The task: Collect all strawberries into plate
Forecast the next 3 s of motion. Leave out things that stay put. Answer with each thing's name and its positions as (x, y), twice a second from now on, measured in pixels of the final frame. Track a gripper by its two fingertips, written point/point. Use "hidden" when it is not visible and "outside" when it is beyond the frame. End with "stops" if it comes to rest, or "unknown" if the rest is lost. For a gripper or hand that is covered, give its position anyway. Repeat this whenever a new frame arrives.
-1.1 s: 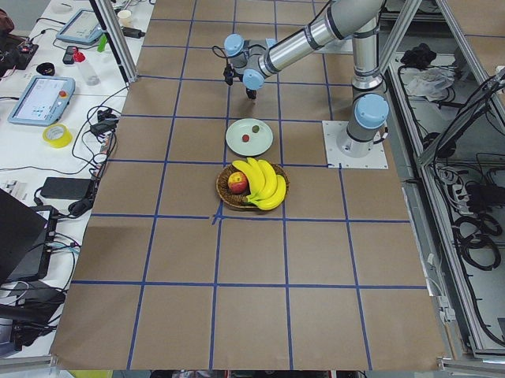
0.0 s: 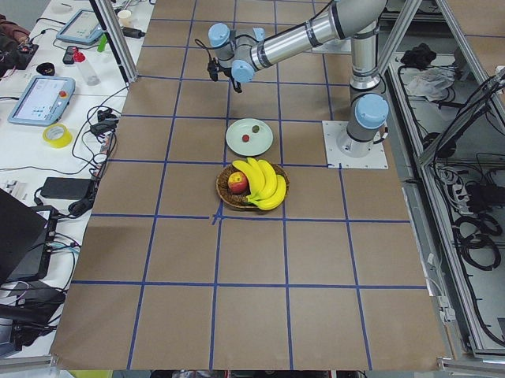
red strawberry: (240, 91) (245, 108) (249, 125) (253, 131) stops
robot's left gripper: (239, 93)/(238, 88) (232, 110)/(231, 104) (248, 129)/(248, 123) (251, 132)/(250, 120) (231, 116)/(230, 99) (228, 87)/(228, 71) (234, 73)/(234, 57)

